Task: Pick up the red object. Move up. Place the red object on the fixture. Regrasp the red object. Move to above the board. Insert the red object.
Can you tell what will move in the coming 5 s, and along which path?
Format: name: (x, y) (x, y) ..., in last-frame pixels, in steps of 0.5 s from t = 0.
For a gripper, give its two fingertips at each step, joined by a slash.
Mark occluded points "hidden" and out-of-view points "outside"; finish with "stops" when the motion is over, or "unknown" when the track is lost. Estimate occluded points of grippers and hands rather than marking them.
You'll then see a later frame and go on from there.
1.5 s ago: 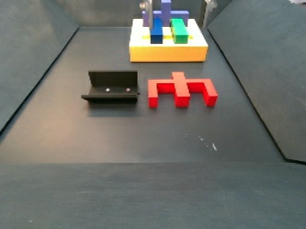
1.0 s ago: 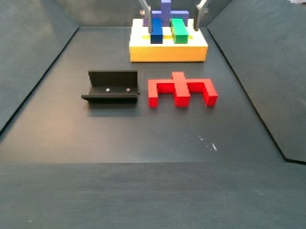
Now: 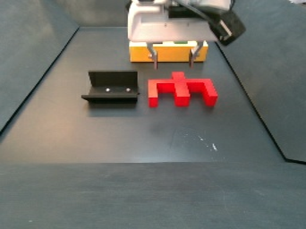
red three-pronged block: (181, 89) (181, 89) (181, 89) (182, 89) (185, 88) (186, 89) (185, 87) (186, 71) (169, 68) (153, 63) (138, 58)
gripper: (156, 67)/(188, 66) (162, 78)/(193, 78) (163, 80)/(193, 79) (170, 82)/(189, 81) (173, 82)/(187, 81) (175, 83)/(188, 82) (173, 80)/(187, 80) (175, 63)/(189, 62) (158, 60)/(174, 61) (142, 54)/(158, 55) (131, 49)/(147, 49)

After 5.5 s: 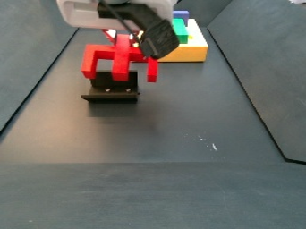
red three-pronged block: (121, 57) (111, 58) (105, 61) (105, 63) (105, 66) (108, 71) (111, 76) stops
gripper: (115, 45)/(131, 46) (104, 42)/(120, 43) (95, 44)/(111, 44) (96, 47)/(112, 48) (95, 48)/(111, 49) (99, 56)/(115, 56) (95, 57)/(124, 58) (88, 48)/(124, 52) (83, 46)/(120, 49) (76, 47)/(114, 51) (80, 55)/(118, 58)

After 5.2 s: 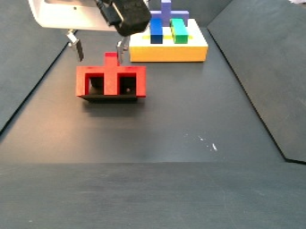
gripper: (81, 58)/(118, 60) (82, 62)/(120, 64) (87, 56)/(125, 57) (92, 47)/(129, 49) (93, 52)/(129, 54) (89, 64)/(124, 65) (95, 66)/(129, 67) (96, 66)/(130, 66) (96, 66)/(130, 67) (104, 65)/(120, 66) (103, 64)/(119, 64)

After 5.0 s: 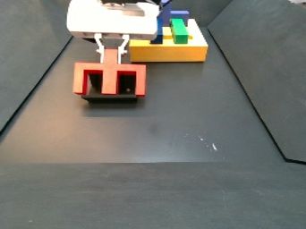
red three-pronged block: (109, 74) (103, 47) (96, 20) hidden hidden hidden hidden hidden (172, 2) (172, 5) (170, 10)
gripper: (103, 64)/(119, 64) (100, 61)/(116, 62) (90, 22)/(109, 23) outside outside outside outside outside outside outside outside

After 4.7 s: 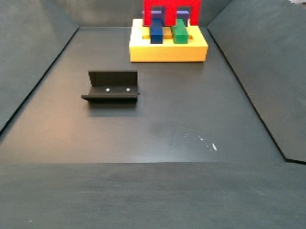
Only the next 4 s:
red three-pronged block: (171, 7) (169, 11) (168, 15) (168, 21) (169, 22) stops
gripper: outside outside (160, 6)/(173, 6) (160, 12)/(172, 12) (162, 13)/(174, 13) (160, 13)/(172, 13) stops

